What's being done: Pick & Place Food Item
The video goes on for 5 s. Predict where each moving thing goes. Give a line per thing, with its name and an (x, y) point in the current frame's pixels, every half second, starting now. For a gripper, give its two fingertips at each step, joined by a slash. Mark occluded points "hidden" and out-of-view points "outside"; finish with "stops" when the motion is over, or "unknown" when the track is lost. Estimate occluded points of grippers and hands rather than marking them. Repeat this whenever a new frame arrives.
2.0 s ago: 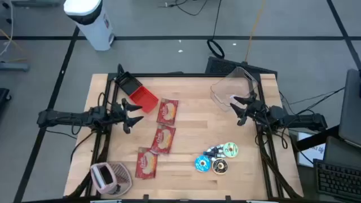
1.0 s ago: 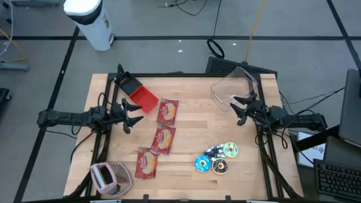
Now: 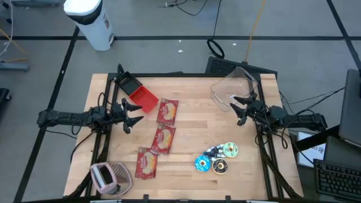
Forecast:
red snack packet: (163, 139) (163, 139) (163, 139) (163, 139) (163, 139) (163, 139) (168, 138) (168, 138) (167, 132) (165, 123) (164, 114)
robot's left gripper: (143, 108)/(144, 117) (143, 108)/(144, 117) (143, 107)/(144, 117) (141, 105)/(142, 114) (146, 114)/(147, 122) (157, 131)/(157, 140) (162, 134)/(163, 143) (164, 138)/(164, 139) (173, 124)/(173, 124) (167, 118)/(167, 118) (160, 113)/(160, 113)

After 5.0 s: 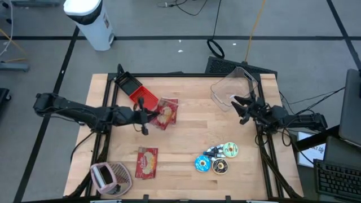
red snack packet: (164, 114) (168, 117) (177, 124) (181, 129) (180, 128) (181, 127) (184, 125) (207, 102) (229, 82) (226, 94) (225, 93)
robot's left gripper: (160, 113)/(160, 113) (164, 115)/(164, 115) (173, 122)/(173, 122) (177, 126)/(177, 126) (177, 125)/(177, 125) (177, 122)/(177, 122) (177, 111)/(179, 120) (175, 103)/(177, 114) (173, 102)/(174, 113) stops
robot's right gripper: (231, 104)/(233, 99) (230, 101)/(231, 97) (203, 108)/(204, 102) (190, 119)/(188, 114) (190, 123)/(189, 119) (189, 121)/(189, 120) (192, 120)/(192, 120) (216, 94)/(216, 94) (237, 81)/(237, 81) (230, 88)/(230, 88) (229, 88)/(229, 88)

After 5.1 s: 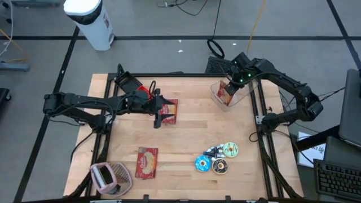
red snack packet: (225, 93) (223, 93) (227, 92) (231, 91) stops
red snack packet: (168, 111) (168, 111) (168, 111) (168, 111) (168, 111) (168, 111) (168, 111) (168, 111) (168, 111) (171, 116) (175, 122)
robot's left gripper: (174, 104)/(174, 114) (174, 104)/(174, 114) (174, 104)/(174, 114) (174, 104)/(174, 114) (174, 104)/(174, 114) (175, 103)/(176, 112) (163, 114)/(164, 123) (162, 119)/(161, 128) (164, 118)/(164, 126) (164, 122)/(164, 123) (173, 133)/(173, 133)
robot's right gripper: (229, 88)/(229, 88) (227, 88)/(228, 88) (232, 89)/(234, 87) (238, 83)/(243, 78) (213, 90)/(215, 85) (200, 118)/(197, 111) (197, 130)/(194, 123) (197, 130)/(194, 123) (196, 129)/(194, 122) (196, 128)/(194, 121) (194, 111)/(196, 106)

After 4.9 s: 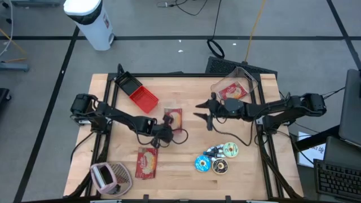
red snack packet: (173, 121) (184, 126) (188, 118) (184, 111) (183, 111) (185, 115) (181, 122) (179, 113) (180, 111) (180, 109) (179, 106)
robot's left gripper: (171, 132)/(171, 132) (177, 127)/(177, 127) (181, 112)/(181, 112) (179, 105)/(179, 105) (180, 105)/(180, 105) (181, 110)/(181, 110) (181, 115)/(181, 115) (176, 104)/(176, 104) (175, 100)/(175, 100) (174, 97)/(174, 97) (174, 93)/(174, 93)
robot's right gripper: (194, 112)/(195, 106) (195, 118)/(195, 112) (191, 121)/(192, 115) (191, 117)/(194, 108) (188, 113)/(191, 104) (188, 120)/(189, 112) (189, 111)/(191, 106) (195, 112)/(192, 107) (196, 113)/(191, 109) (193, 112)/(188, 106) (190, 112)/(185, 106)

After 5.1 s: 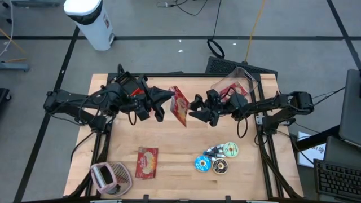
red snack packet: (179, 106) (183, 109) (181, 109) (178, 105) (193, 99) (209, 92) (225, 86) (224, 87) (224, 88) (225, 89) (226, 90)
robot's left gripper: (174, 92)/(174, 92) (181, 89)/(181, 89) (177, 84)/(177, 85) (152, 70)/(157, 75) (155, 78)/(160, 83) (161, 81)/(166, 87) stops
robot's right gripper: (190, 112)/(185, 106) (187, 115)/(186, 113) (186, 117)/(186, 117) (185, 110)/(185, 109) (220, 85)/(220, 85) (234, 89)/(234, 89) (234, 94)/(234, 94) (231, 99)/(233, 96) (227, 98)/(232, 93) (220, 89)/(226, 84) (220, 86)/(225, 82)

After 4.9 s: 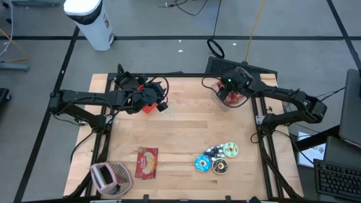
robot's left gripper: (161, 82)/(166, 87) (161, 82)/(166, 87) (161, 82)/(166, 87) (161, 81)/(166, 87) (161, 81)/(165, 87) (161, 82)/(165, 87) (161, 82)/(165, 87) (161, 83)/(165, 89) (164, 94)/(167, 100) (158, 130)/(159, 136) (142, 145)/(143, 152)
robot's right gripper: (220, 86)/(225, 81) (223, 84)/(226, 82) (227, 81)/(227, 81) (231, 82)/(231, 82) (232, 86)/(232, 86) (235, 86)/(237, 85) (238, 83)/(245, 79) (226, 90)/(231, 85) (213, 108)/(215, 101) (207, 117)/(208, 111) (207, 117)/(208, 111)

